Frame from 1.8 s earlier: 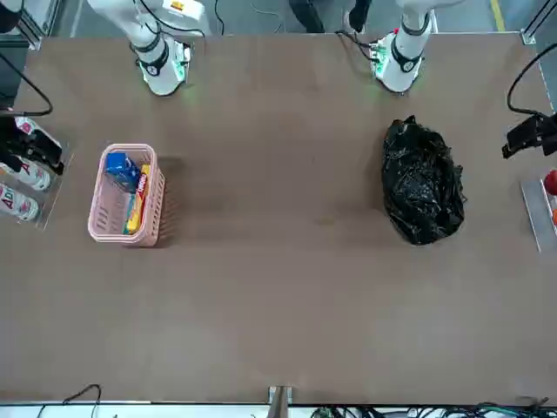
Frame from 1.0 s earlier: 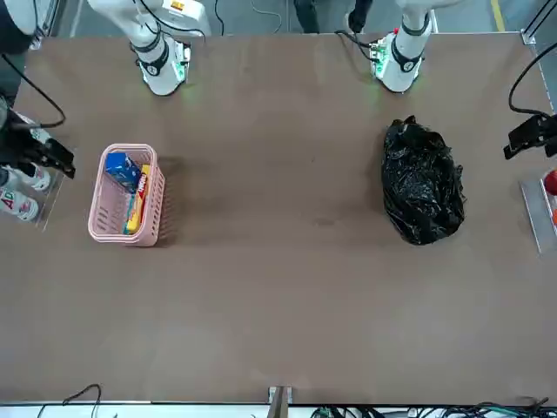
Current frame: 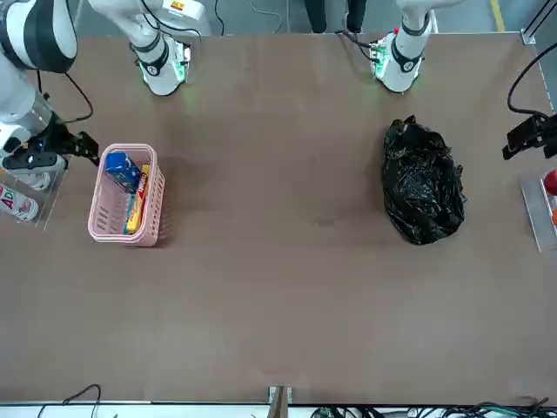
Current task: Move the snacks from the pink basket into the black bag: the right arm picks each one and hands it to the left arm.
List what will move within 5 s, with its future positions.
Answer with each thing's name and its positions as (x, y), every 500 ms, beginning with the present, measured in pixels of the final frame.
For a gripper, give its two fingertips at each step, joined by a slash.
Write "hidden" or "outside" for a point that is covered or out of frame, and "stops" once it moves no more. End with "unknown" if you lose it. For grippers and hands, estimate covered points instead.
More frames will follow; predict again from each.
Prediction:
left gripper: (98, 165)/(95, 158) (107, 159)/(103, 152) (113, 155)/(109, 149) (116, 155)/(113, 149) (119, 155)/(115, 150) (122, 157)/(116, 153) (125, 159)/(116, 157) (128, 161)/(114, 164) (129, 163)/(113, 168) stops
right gripper: (505, 159)/(503, 151) (503, 161)/(501, 152) (501, 163)/(500, 154) (501, 164)/(500, 155) (500, 166)/(498, 157) (497, 168)/(496, 158) (495, 169)/(494, 159) (495, 169)/(494, 159) (495, 169)/(494, 160) (494, 170)/(492, 160) (490, 171)/(489, 162)

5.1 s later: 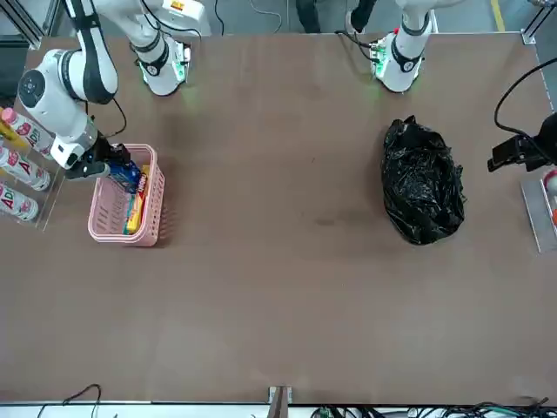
blue snack pack: (123, 173) (123, 173) (123, 172) (122, 169) (119, 166) (109, 158) (109, 152) (140, 149) (191, 165) (245, 182) (287, 195)
left gripper: (129, 165)/(114, 172) (128, 164)/(115, 172) (127, 163)/(114, 172) (124, 161)/(112, 169) (119, 157)/(107, 166) (108, 147)/(95, 158) (106, 141)/(93, 152) (133, 139)/(121, 150) (182, 155)/(171, 165) (236, 171)/(225, 180) (278, 180)/(267, 189)
right gripper: (489, 172)/(488, 162) (488, 172)/(487, 163) (486, 173)/(485, 164) (485, 174)/(485, 165) (485, 175)/(484, 166) (483, 176)/(483, 167) (478, 180)/(477, 171) (469, 192)/(466, 183) (451, 216)/(447, 205) (423, 228)/(419, 210) (385, 226)/(390, 203)

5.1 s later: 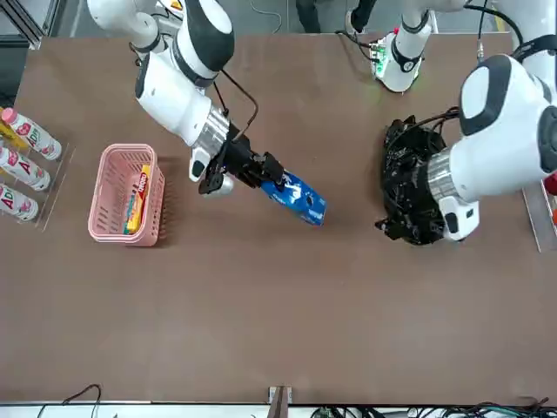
blue snack pack: (294, 197) (317, 197) (328, 192) (335, 187) (335, 189) (336, 189) (351, 195) (389, 201) (426, 181) (433, 163) (428, 171)
left gripper: (285, 181)/(274, 190) (308, 178)/(296, 188) (320, 173)/(308, 182) (330, 167)/(317, 176) (330, 168)/(318, 178) (333, 167)/(316, 179) (338, 164)/(314, 177) (321, 184)/(296, 198) (289, 210)/(262, 224) (244, 198)/(214, 214) (190, 192)/(159, 210)
right gripper: (377, 226)/(385, 202) (359, 218)/(365, 195) (346, 215)/(354, 188) (335, 212)/(345, 182) (337, 205)/(347, 186) (338, 203)/(348, 187) (355, 210)/(364, 194) (389, 214)/(400, 198) (426, 193)/(437, 178) (432, 175)/(444, 160) (426, 182)/(437, 167)

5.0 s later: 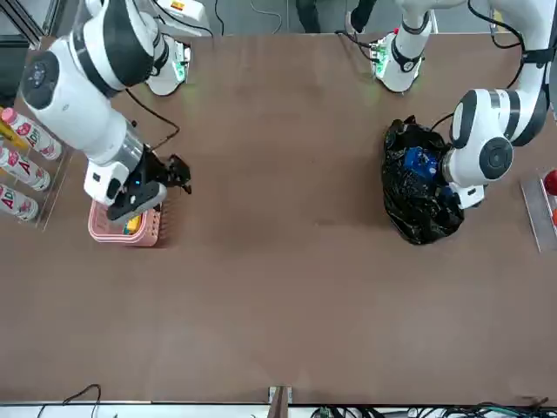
blue snack pack: (428, 171) (427, 183) (423, 192) (416, 200) stops
left gripper: (190, 192)/(159, 210) (160, 180)/(131, 196) (150, 175)/(122, 188) (141, 181)/(115, 192) (137, 183)/(111, 193) (134, 186)/(109, 194) (137, 191)/(113, 196) (143, 194)/(122, 198) (147, 193)/(127, 197) stops
right gripper: (426, 182)/(437, 167) (423, 193)/(434, 179) (420, 203)/(430, 186) (419, 210)/(428, 188) (426, 199)/(434, 176) (435, 192)/(441, 169) (454, 193)/(455, 172) (471, 172)/(468, 162) (473, 160)/(470, 151) stops

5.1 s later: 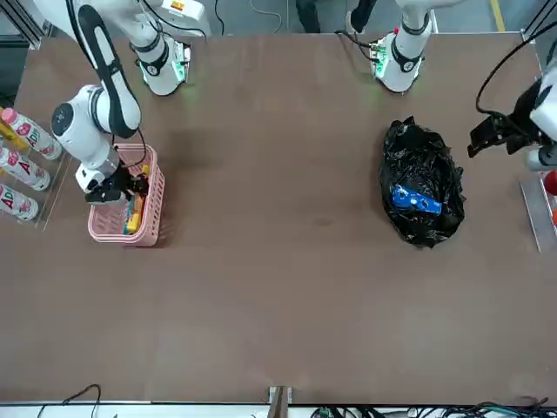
yellow wafer pack: (138, 199) (138, 199) (138, 199) (137, 199) (137, 198) (137, 198) (138, 197) (136, 196) (134, 195) (131, 193) (124, 190)
left gripper: (146, 195)/(129, 199) (146, 196)/(130, 200) (146, 196)/(131, 200) (145, 195)/(132, 199) (144, 195)/(133, 198) (144, 196)/(134, 198) (144, 195)/(135, 197) (142, 194)/(135, 195) (140, 194)/(134, 192) (134, 192)/(129, 189) (126, 187)/(121, 185)
right gripper: (470, 157)/(468, 147) (466, 160)/(464, 151) (470, 163)/(468, 153) (476, 164)/(474, 155) (481, 165)/(480, 156) (486, 165)/(484, 156) (489, 165)/(487, 156) stops

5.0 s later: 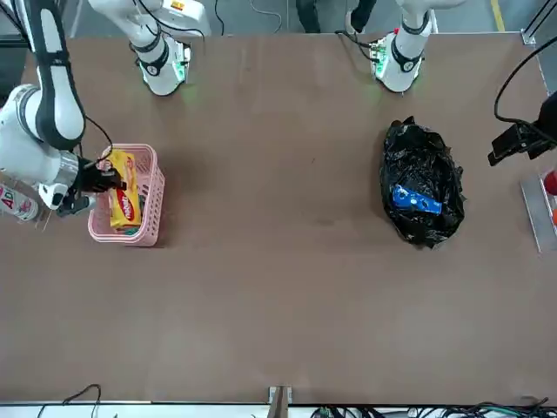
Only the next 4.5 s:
yellow wafer pack: (124, 190) (116, 189) (133, 190) (177, 186) (229, 185) (287, 178) (317, 179) (333, 176) (347, 170) (359, 165)
left gripper: (126, 187)/(121, 185) (118, 187)/(113, 184) (135, 185)/(130, 182) (178, 180)/(173, 178) (229, 178)/(224, 175) (281, 165)/(275, 170) (308, 163)/(301, 171) (323, 159)/(316, 168) (336, 154)/(330, 163) (347, 151)/(341, 159)
right gripper: (492, 165)/(489, 156) (483, 172)/(481, 163) (471, 179)/(468, 169) (454, 184)/(453, 174) (440, 202)/(440, 193) (421, 206)/(421, 197) (418, 201)/(418, 190) (410, 199)/(411, 184) (400, 199)/(403, 178) (392, 199)/(396, 173)

